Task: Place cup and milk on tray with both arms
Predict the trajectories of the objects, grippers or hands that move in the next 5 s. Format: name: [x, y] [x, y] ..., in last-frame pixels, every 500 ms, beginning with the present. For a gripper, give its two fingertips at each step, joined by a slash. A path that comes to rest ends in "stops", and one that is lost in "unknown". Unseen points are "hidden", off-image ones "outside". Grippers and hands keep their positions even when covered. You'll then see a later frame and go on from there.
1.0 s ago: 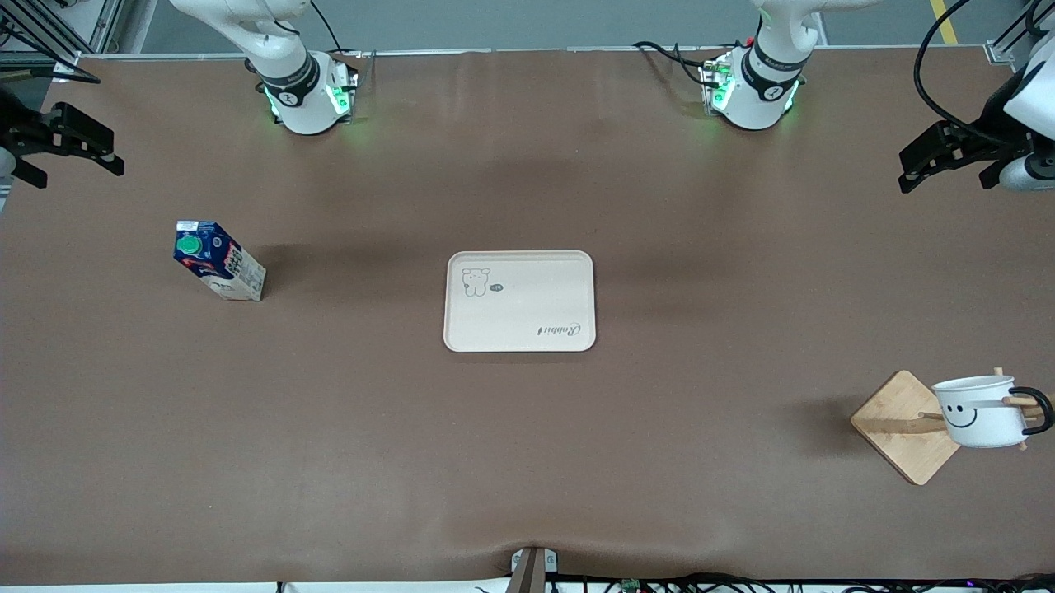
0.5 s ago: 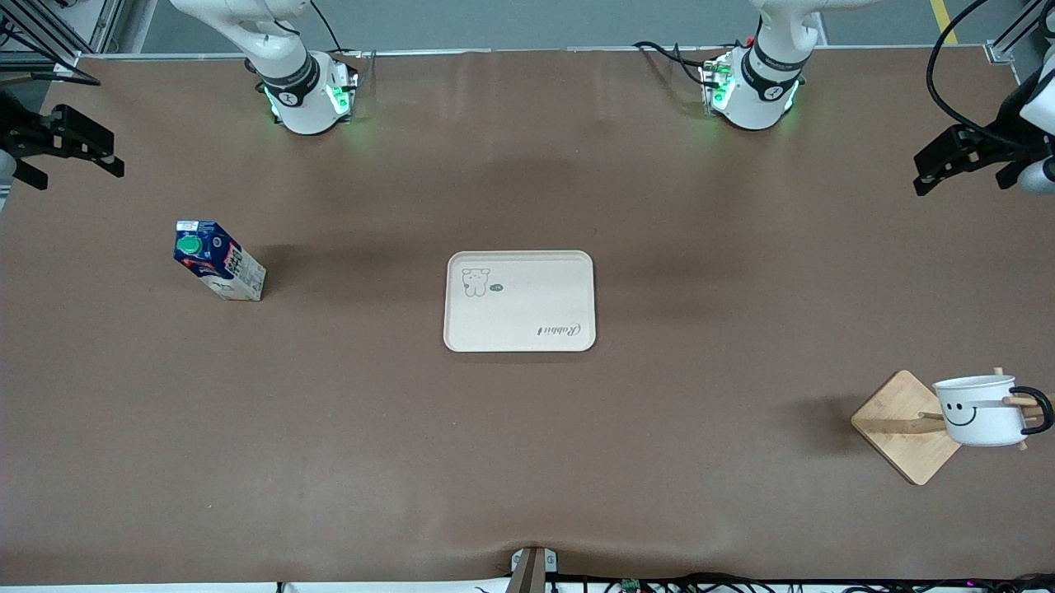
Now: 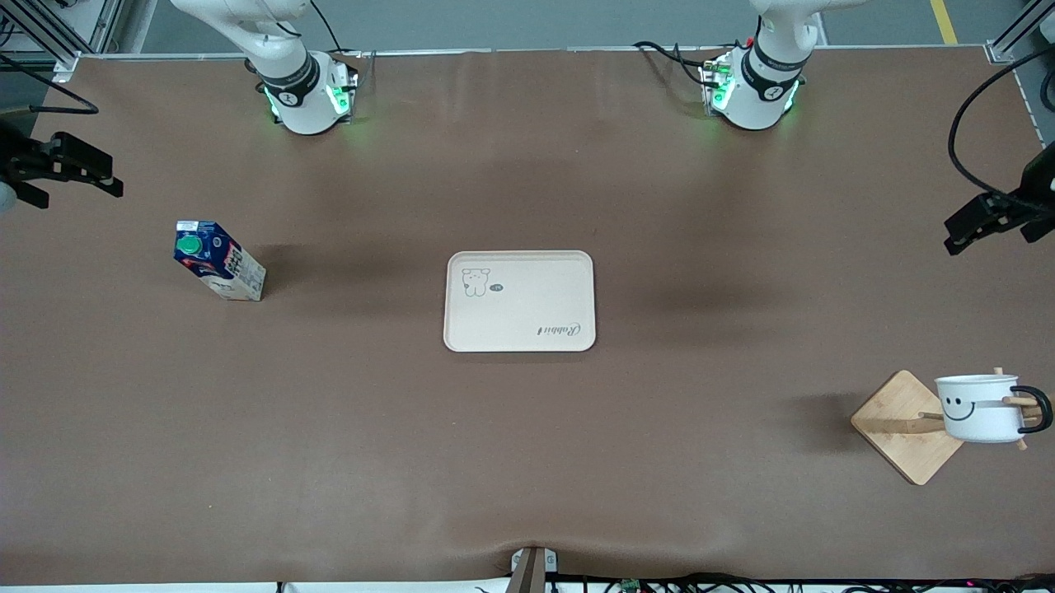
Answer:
blue and white milk carton: [219, 260] [219, 260] [219, 260] [219, 260] [219, 260] [219, 260] [219, 260] [203, 256] [304, 240] [403, 250] [455, 268]
white smiley cup: [986, 409] [986, 404] [986, 404] [986, 404] [986, 404] [986, 403] [987, 402] [958, 400] [924, 363] [779, 321] [666, 299]
robot's left gripper: [950, 252]/[1020, 240] [942, 306]/[1001, 293] [931, 344]/[980, 328] [930, 380]/[971, 362] [940, 397]/[975, 381] [947, 398]/[956, 394] [946, 401]/[950, 399] [916, 398]/[920, 397] [888, 350]/[894, 349] [739, 297]/[744, 296] [643, 275]/[647, 274]
robot's right gripper: [50, 201]/[119, 191] [51, 217]/[116, 209] [88, 252]/[143, 247] [123, 266]/[173, 262] [162, 257]/[208, 254] [167, 244]/[212, 248] [183, 240]/[225, 245] [167, 234]/[205, 237] [270, 211]/[310, 217] [391, 225]/[429, 230] [442, 257]/[477, 260]

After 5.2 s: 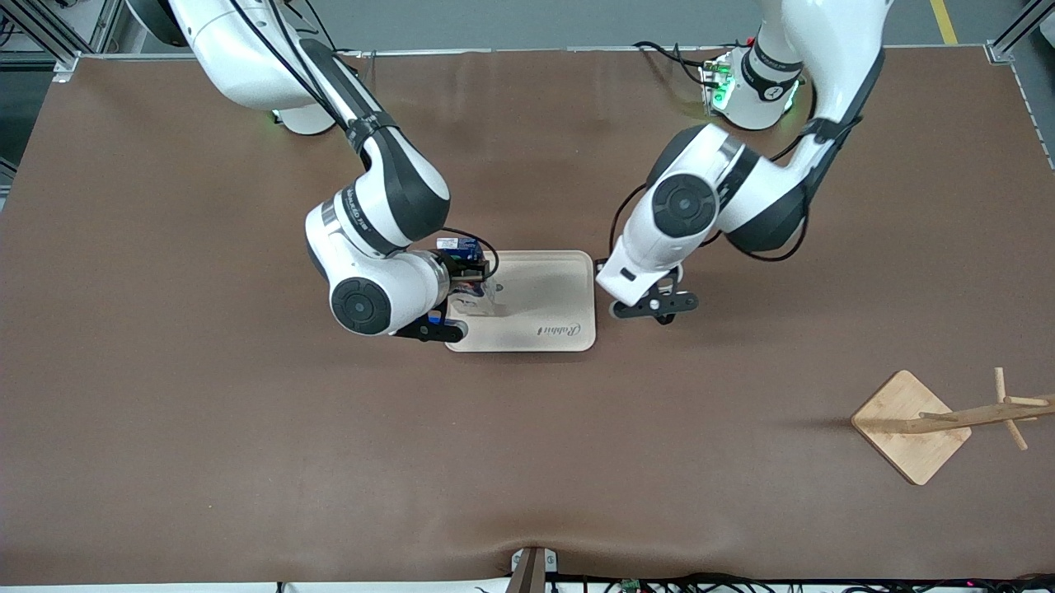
white smiley cup: [636, 295] hidden hidden hidden hidden hidden [560, 282] stops
robot's left gripper: [623, 275]/[627, 274] [567, 275]/[571, 274] [546, 282]/[550, 281] [530, 276]/[534, 275] [525, 286]/[557, 277] [583, 290]/[632, 270] [762, 296]/[820, 275] [849, 259]/[918, 245] [890, 207]/[965, 199] [864, 184]/[936, 180] [887, 183]/[960, 179]
robot's right gripper: [444, 259]/[479, 261] [455, 255]/[489, 257] [444, 261]/[491, 262] [419, 261]/[470, 262] [294, 261]/[349, 270] [169, 244]/[238, 250] [135, 234]/[199, 238] [73, 192]/[144, 194] [73, 199]/[143, 200] stops

